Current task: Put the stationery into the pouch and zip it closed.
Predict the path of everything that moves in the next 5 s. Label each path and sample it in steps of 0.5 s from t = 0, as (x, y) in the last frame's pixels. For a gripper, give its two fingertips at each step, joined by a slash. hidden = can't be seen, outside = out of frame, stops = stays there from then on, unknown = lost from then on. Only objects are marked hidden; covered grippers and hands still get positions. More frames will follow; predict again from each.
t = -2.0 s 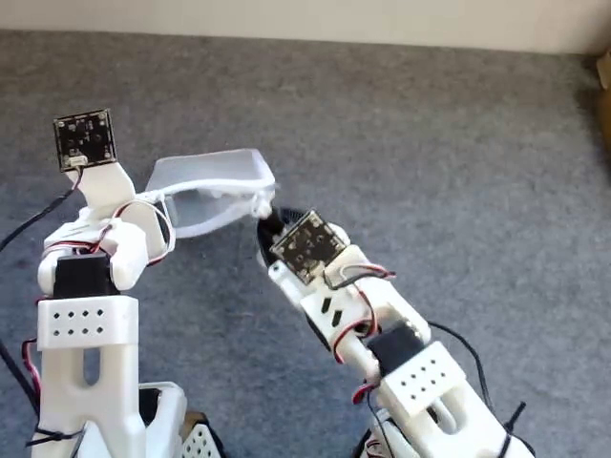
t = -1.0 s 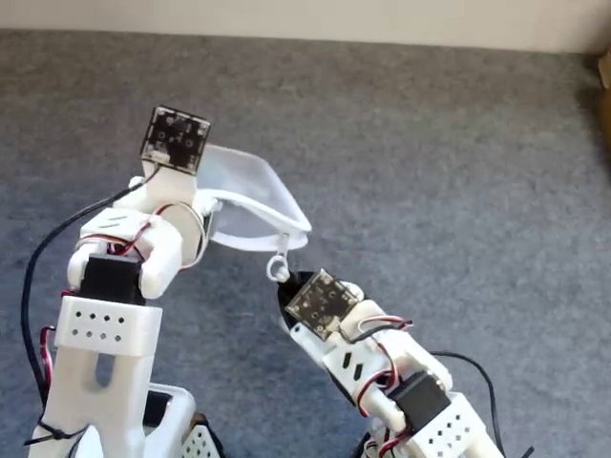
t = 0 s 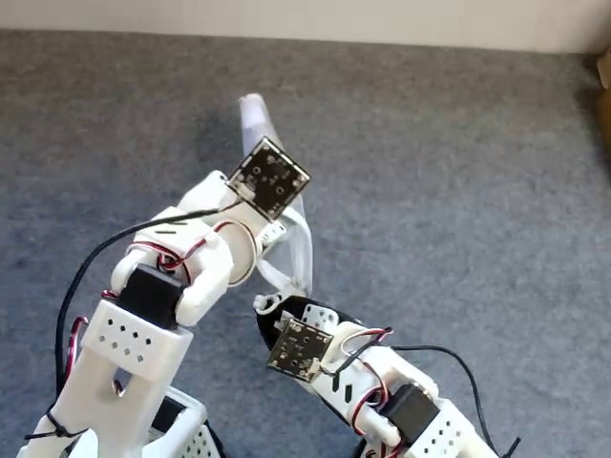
translucent zipper pouch: (273, 198) (309, 204) (337, 214) (334, 231) (344, 226) (373, 215) (384, 207) (384, 207) (384, 208) (384, 206) (383, 199)
left gripper: (264, 198)/(272, 205) (299, 202)/(306, 210) (323, 203)/(332, 216) (300, 193)/(320, 228) (255, 198)/(282, 234) (263, 214)/(289, 253) (304, 232)/(323, 275) (328, 232)/(349, 267) (343, 230)/(362, 259) (346, 228)/(363, 253) (349, 226)/(354, 238)
right gripper: (258, 308)/(268, 298) (257, 309)/(267, 299) (256, 310)/(267, 299) (265, 304)/(276, 293) (299, 285)/(312, 276) (340, 264)/(356, 256) (360, 256)/(377, 246) (360, 256)/(377, 247) (361, 258)/(378, 249) (361, 258)/(378, 249) (366, 254)/(384, 247)

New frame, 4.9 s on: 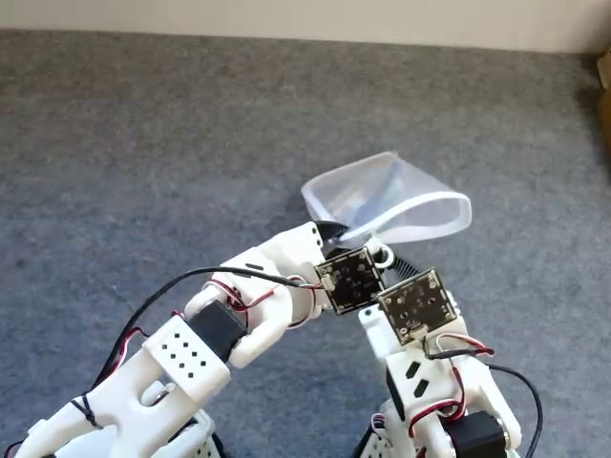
translucent zipper pouch: (384, 199) (382, 195) (381, 194) (377, 192) stops
left gripper: (349, 227)/(354, 239) (348, 223)/(352, 234) (347, 221)/(351, 232) (342, 217)/(345, 227) stops
right gripper: (363, 258)/(380, 249) (381, 242)/(399, 237) (399, 230)/(417, 226) (431, 219)/(443, 219) (414, 237)/(429, 233) (360, 261)/(388, 245) (365, 240)/(379, 233) (391, 235)/(407, 232) (368, 258)/(406, 243) (350, 247)/(385, 228) (351, 239)/(385, 222)

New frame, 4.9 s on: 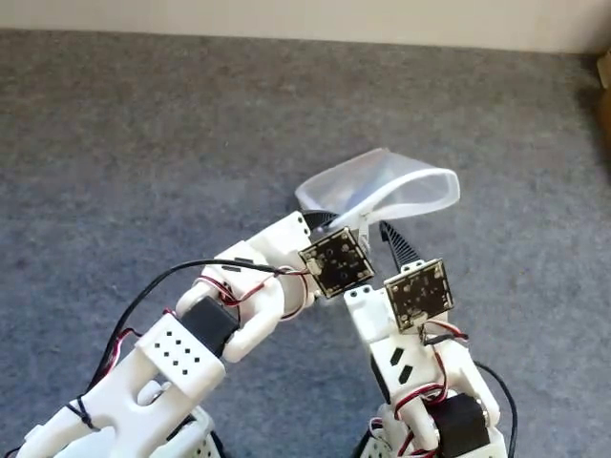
left gripper: (340, 215)/(344, 226) (341, 216)/(345, 227) (342, 217)/(346, 228) (345, 219)/(348, 229) (348, 219)/(351, 229) (350, 217)/(353, 228) (335, 212)/(340, 221) (326, 209)/(331, 218) (334, 210)/(339, 219) (339, 211)/(344, 221) (339, 213)/(344, 222)
right gripper: (347, 240)/(382, 221) (369, 235)/(396, 222) (391, 230)/(410, 224) (412, 225)/(427, 222) (422, 219)/(437, 215) (438, 214)/(454, 212) (423, 217)/(437, 214) (403, 225)/(416, 221) (407, 226)/(420, 223) (407, 230)/(427, 226) (401, 241)/(441, 231)

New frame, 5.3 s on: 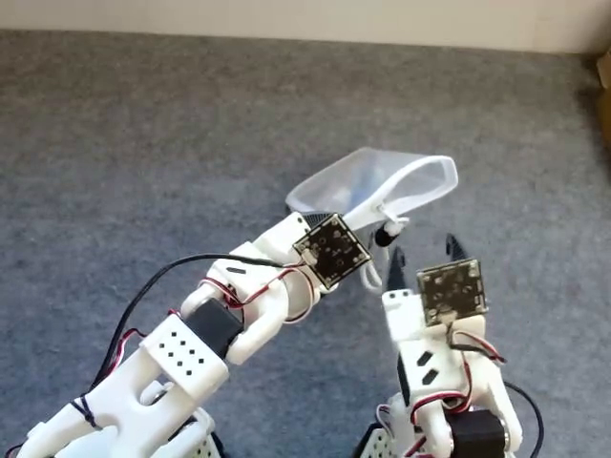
translucent zipper pouch: (371, 187) (371, 187) (372, 189) (373, 193) (378, 195) (383, 197) (361, 210) (348, 211) (358, 225) (372, 240) (360, 232)
left gripper: (339, 214)/(344, 222) (338, 213)/(343, 222) (340, 214)/(344, 223) (344, 219)/(348, 227) (350, 220)/(354, 229) (355, 220)/(358, 230) (335, 232)/(340, 242) (315, 226)/(321, 236) (272, 211)/(278, 217) (225, 196)/(232, 199) (226, 208)/(233, 211)
right gripper: (397, 247)/(450, 235) (380, 233)/(419, 222) (381, 225)/(408, 216) (410, 225)/(425, 220) (428, 218)/(446, 213) (448, 211)/(468, 206) (448, 210)/(469, 204) (446, 210)/(469, 203) (456, 212)/(478, 206) (467, 213)/(486, 209) (437, 210)/(453, 207)

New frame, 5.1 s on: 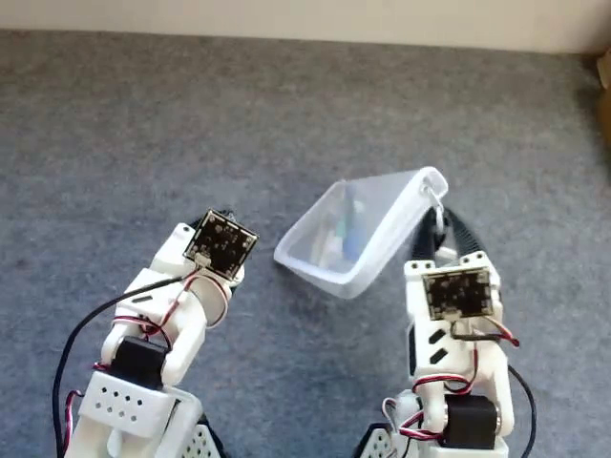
translucent zipper pouch: (358, 230) (350, 220) (352, 229) (358, 249) (362, 266) (362, 288) (361, 298) stops
left gripper: (226, 210)/(233, 214) (208, 203)/(215, 206) (201, 201)/(209, 203) (202, 202)/(210, 204) (200, 201)/(207, 203) (191, 210)/(199, 212) (191, 241)/(198, 243) (190, 262)/(198, 264) (188, 269)/(195, 270) (185, 275)/(192, 277) (184, 277)/(192, 279)
right gripper: (431, 209)/(447, 207) (382, 225)/(420, 215) (367, 257)/(418, 239) (388, 287)/(444, 268) (418, 305)/(478, 292) (422, 312)/(477, 299) (413, 301)/(448, 293) (404, 297)/(426, 291) (402, 300)/(420, 295) (400, 303)/(414, 299) (399, 303)/(412, 300)

